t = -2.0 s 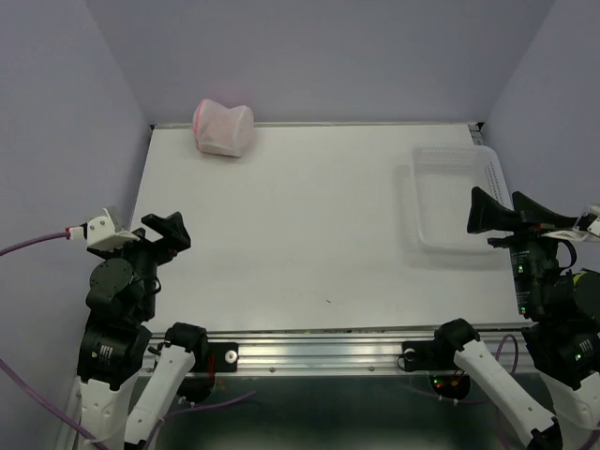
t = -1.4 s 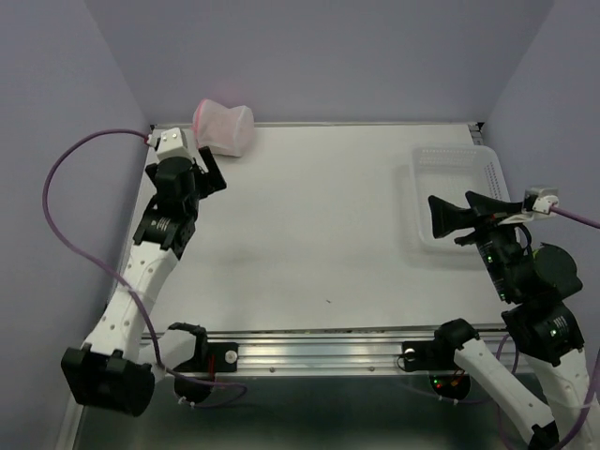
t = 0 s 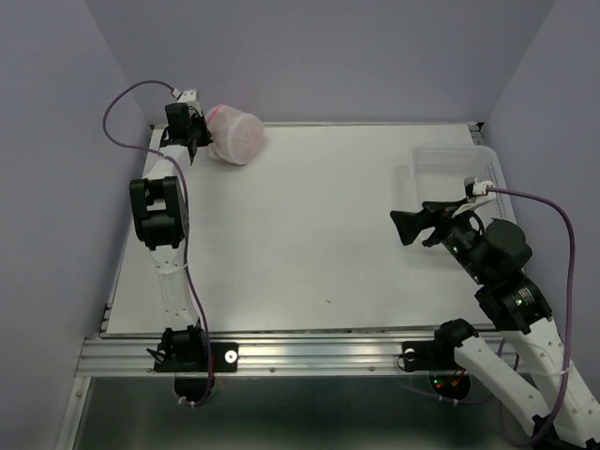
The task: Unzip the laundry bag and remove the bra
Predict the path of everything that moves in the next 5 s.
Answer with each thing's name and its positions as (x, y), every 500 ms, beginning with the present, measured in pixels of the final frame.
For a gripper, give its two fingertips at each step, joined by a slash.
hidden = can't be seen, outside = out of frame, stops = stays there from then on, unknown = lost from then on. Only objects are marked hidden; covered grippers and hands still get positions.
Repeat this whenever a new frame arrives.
white mesh laundry bag with pink trim: (234, 135) (268, 143) (255, 220) (255, 218) (281, 218) stops
robot's left gripper: (208, 134)/(209, 134) (231, 143)/(232, 143) (220, 220)/(221, 219) (256, 225)/(282, 228) (276, 208)/(310, 209) (257, 210)/(291, 205) (250, 218)/(282, 211) (253, 212)/(283, 204) (257, 218)/(280, 213) (269, 218)/(272, 217) (271, 218)/(274, 218)
robot's right gripper: (390, 210)/(418, 202) (367, 215)/(392, 207) (364, 223)/(388, 215) (364, 228)/(387, 220) (375, 222)/(400, 214) (355, 215)/(370, 210) (298, 257)/(310, 251) (293, 242)/(305, 238) (292, 241)/(305, 237) (290, 241)/(304, 237) (285, 244)/(298, 240)

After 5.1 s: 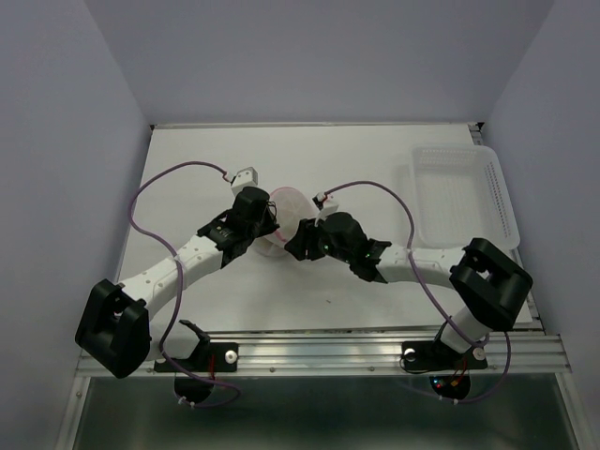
robot's left gripper: (272, 218)/(275, 218) (273, 219)/(276, 218) (275, 219)/(277, 218) (275, 219)/(277, 218) (275, 219)/(277, 218) (273, 221)/(275, 221) (269, 224)/(271, 224) (260, 211)/(288, 205) (265, 245)/(291, 235) (271, 247)/(285, 241) (278, 238)/(279, 238)
robot's right gripper: (285, 245)/(296, 242) (284, 258)/(294, 256) (285, 255)/(295, 253) (284, 253)/(293, 251) (288, 250)/(292, 248) (299, 246)/(299, 246) (314, 240)/(314, 240) (303, 261)/(303, 261) (294, 247)/(294, 247) (289, 249)/(289, 249) (289, 251)/(289, 251)

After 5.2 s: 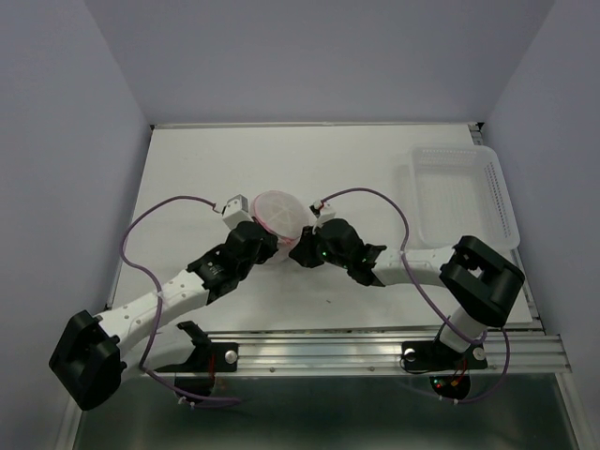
robot's left gripper: (274, 237)/(275, 236) (274, 238)/(275, 237) (275, 238)/(276, 238) (276, 239)/(277, 238) (277, 239)/(278, 239) (276, 240)/(277, 240) (276, 240)/(277, 239) (269, 248)/(270, 248) stops
robot's right gripper: (290, 253)/(291, 252) (287, 253)/(296, 249) (306, 240)/(313, 237) (295, 249)/(301, 246) (291, 252)/(296, 248) (287, 248)/(292, 244) (288, 248)/(288, 248) (306, 238)/(306, 238) (293, 256)/(296, 254) (284, 257)/(288, 253) (284, 258)/(286, 255)

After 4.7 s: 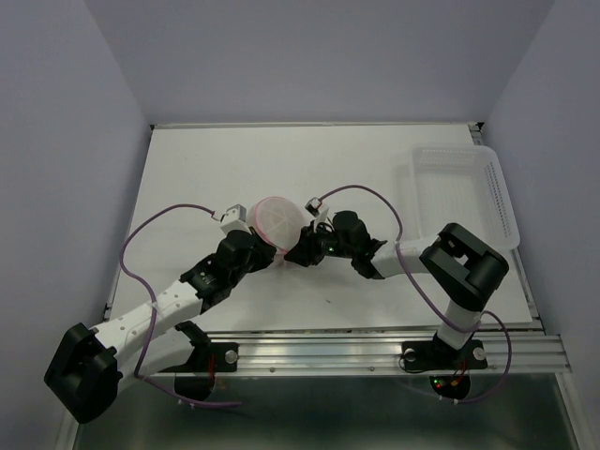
white mesh laundry bag with pink trim: (277, 231) (277, 231) (277, 231) (276, 232) (276, 233) (291, 234) (295, 224) (293, 220) (294, 220) (295, 221) (301, 220)
robot's left gripper: (273, 248)/(274, 248) (273, 248)/(274, 248) (273, 248)/(274, 247) (274, 247)/(275, 246) (271, 244)/(272, 244) (261, 244)/(262, 244) (264, 219)/(289, 209) (274, 253)/(291, 243) (291, 242)/(291, 242) (274, 235)/(274, 235) (262, 212)/(279, 203)
robot's right gripper: (283, 258)/(287, 255) (283, 257)/(286, 255) (283, 258)/(284, 257) (282, 256)/(282, 256) (299, 244)/(299, 244) (326, 237)/(326, 237) (312, 251)/(312, 251) (304, 249)/(304, 249) (302, 251)/(302, 251) (324, 241)/(324, 241) (308, 250)/(308, 250)

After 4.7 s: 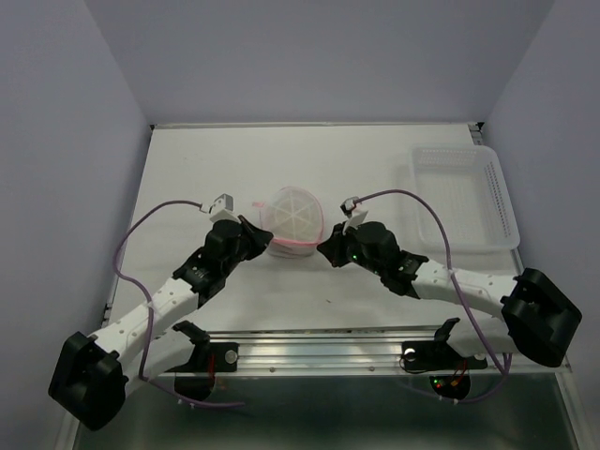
white mesh laundry bag with pink trim: (292, 222) (308, 217) (303, 219) (297, 221) (293, 221) (298, 219) (303, 216) (303, 219) (296, 231) stops
robot's left gripper: (269, 233)/(269, 233) (260, 205)/(282, 194) (277, 243)/(295, 234) (288, 237)/(288, 237) (268, 222)/(268, 222) (265, 217)/(287, 206) (291, 241)/(304, 235) (288, 229)/(288, 229) (278, 239)/(279, 238) (242, 230)/(269, 220) (237, 229)/(260, 222)
robot's right gripper: (319, 245)/(319, 245) (301, 250)/(301, 250) (295, 245)/(295, 245) (303, 243)/(303, 243) (317, 234)/(317, 234) (310, 241)/(310, 241) (304, 246)/(304, 246) (325, 235)/(325, 235) (328, 233)/(328, 233) (342, 232)/(364, 229) (349, 227)/(375, 223)

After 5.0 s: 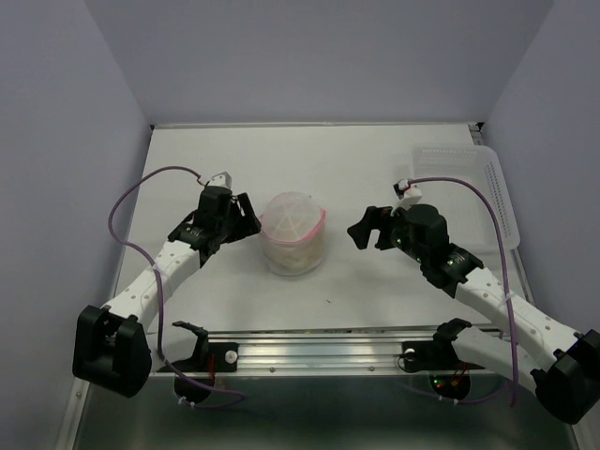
white mesh laundry bag with pink trim: (292, 233) (278, 234) (264, 234) (256, 235) (265, 229) (267, 228) (267, 228) (268, 227) (282, 227) (296, 227) (292, 226)
yellow bra: hidden hidden hidden (251, 222) (262, 225) (264, 226) (263, 226) (268, 229) (290, 220) (351, 180) (388, 139)
robot's left gripper: (238, 230)/(260, 224) (257, 240)/(262, 238) (258, 209)/(258, 209) (253, 203)/(253, 203) (252, 203)/(252, 203) (256, 206)/(256, 206) (257, 208)/(257, 208) (256, 208)/(256, 208) (270, 204)/(270, 204) (273, 202)/(273, 202) (268, 211)/(268, 211)
robot's right gripper: (349, 227)/(375, 223) (349, 228)/(375, 224) (346, 226)/(371, 221) (301, 211)/(325, 203) (273, 237)/(297, 230) (265, 233)/(291, 233) (261, 236)/(279, 238) (274, 237)/(274, 237) (297, 221)/(297, 221) (363, 188)/(363, 188) (410, 148)/(410, 148)

